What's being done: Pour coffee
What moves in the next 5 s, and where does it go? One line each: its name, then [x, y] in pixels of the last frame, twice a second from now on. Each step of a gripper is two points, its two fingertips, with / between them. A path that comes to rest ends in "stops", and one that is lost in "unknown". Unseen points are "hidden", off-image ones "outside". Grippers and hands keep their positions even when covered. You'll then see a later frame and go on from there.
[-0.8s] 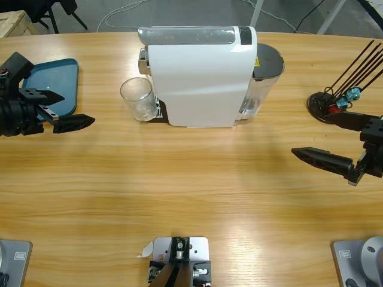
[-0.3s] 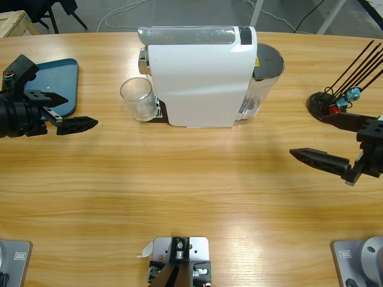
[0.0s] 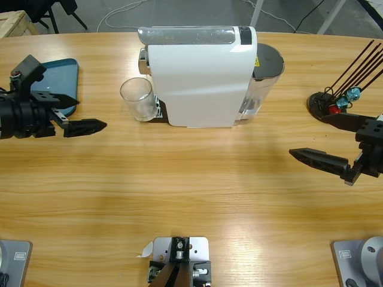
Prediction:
clear glass cup: [139, 99] [139, 99] [139, 99] [141, 99] [143, 98] [115, 92] [66, 84] [30, 77] [40, 78] [44, 79] [44, 79]
left gripper: [107, 124]/[80, 102] [129, 117]/[104, 96] [148, 108]/[124, 88] [152, 106]/[130, 90] [156, 105]/[137, 91] [129, 97]/[111, 86] [81, 84]/[62, 76] [44, 74]/[26, 69] [55, 77]/[36, 72] [44, 70]/[22, 70] [58, 75]/[33, 67]

